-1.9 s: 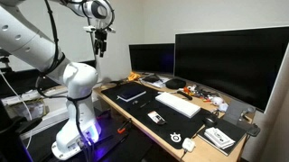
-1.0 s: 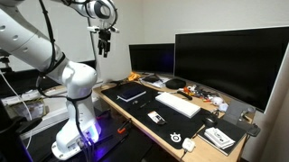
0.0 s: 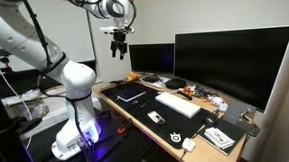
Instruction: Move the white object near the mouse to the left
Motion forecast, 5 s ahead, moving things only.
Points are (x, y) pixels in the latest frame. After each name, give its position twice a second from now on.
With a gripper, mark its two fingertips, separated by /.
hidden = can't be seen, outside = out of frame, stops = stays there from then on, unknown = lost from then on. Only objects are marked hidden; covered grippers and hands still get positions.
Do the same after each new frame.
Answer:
gripper: (122, 60)/(114, 57) (130, 63)/(120, 61) (136, 66)/(124, 64) (136, 66)/(124, 64) (138, 66)/(126, 64) (144, 68)/(131, 66) (152, 70)/(138, 69) (160, 73)/(145, 73) (160, 74)/(145, 73) (162, 75)/(147, 74) (170, 79)/(155, 78)

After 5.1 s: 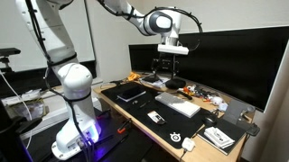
gripper: (171, 79)/(156, 78) (183, 82)/(167, 82) (191, 88)/(175, 87) (193, 89)/(177, 88) (194, 90)/(177, 90) (205, 96)/(187, 95) (214, 102)/(196, 102) (218, 108)/(201, 109) (221, 115)/(203, 115) (224, 120)/(207, 121) (226, 126)/(208, 127)

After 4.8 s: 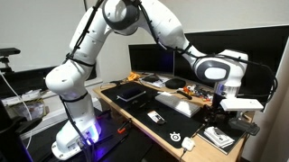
gripper: (225, 124)/(208, 125) (228, 129)/(211, 131) (229, 133)/(213, 136) (226, 133)/(211, 137) (222, 136)/(214, 138) (228, 130)/(218, 133) (229, 122)/(219, 127) (225, 126)/(211, 132) (220, 126)/(206, 131) (219, 126)/(205, 130) (222, 128)/(207, 131)

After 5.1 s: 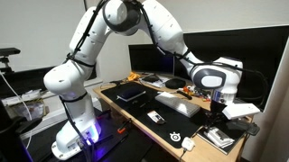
small white box: (221, 136) (222, 136) (227, 132) (225, 125) (213, 120) (205, 120) (204, 120) (194, 118) (181, 116) (171, 114) (169, 113)
gripper: (222, 128)/(207, 132) (221, 132)/(210, 134) (223, 131)/(215, 133) (224, 121)/(216, 124) (210, 115)/(203, 119) (202, 115)/(195, 119) (202, 116)/(195, 120) (193, 114)/(186, 117) (180, 113)/(174, 117) (169, 110)/(163, 114) (168, 110)/(162, 114)

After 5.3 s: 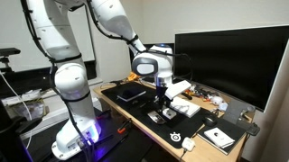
small white box: (169, 113) (164, 109) (160, 106) (157, 104) (155, 104) (152, 104) (153, 106) (151, 108) stops
gripper: (168, 109)/(162, 114) (161, 107)/(156, 111) (159, 103)/(155, 107) (156, 101)/(153, 105) (153, 102)/(149, 105) (152, 102)/(148, 105) (153, 103)/(148, 107) (151, 106)/(147, 110) (151, 108)/(147, 111) (152, 107)/(146, 111) (154, 106)/(146, 112)

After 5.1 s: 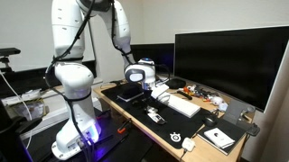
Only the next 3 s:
gripper: (154, 105)/(147, 112) (159, 104)/(151, 112) (162, 103)/(155, 110) (163, 101)/(156, 109) (161, 97)/(157, 105) (157, 97)/(156, 106) (155, 99)/(156, 107)

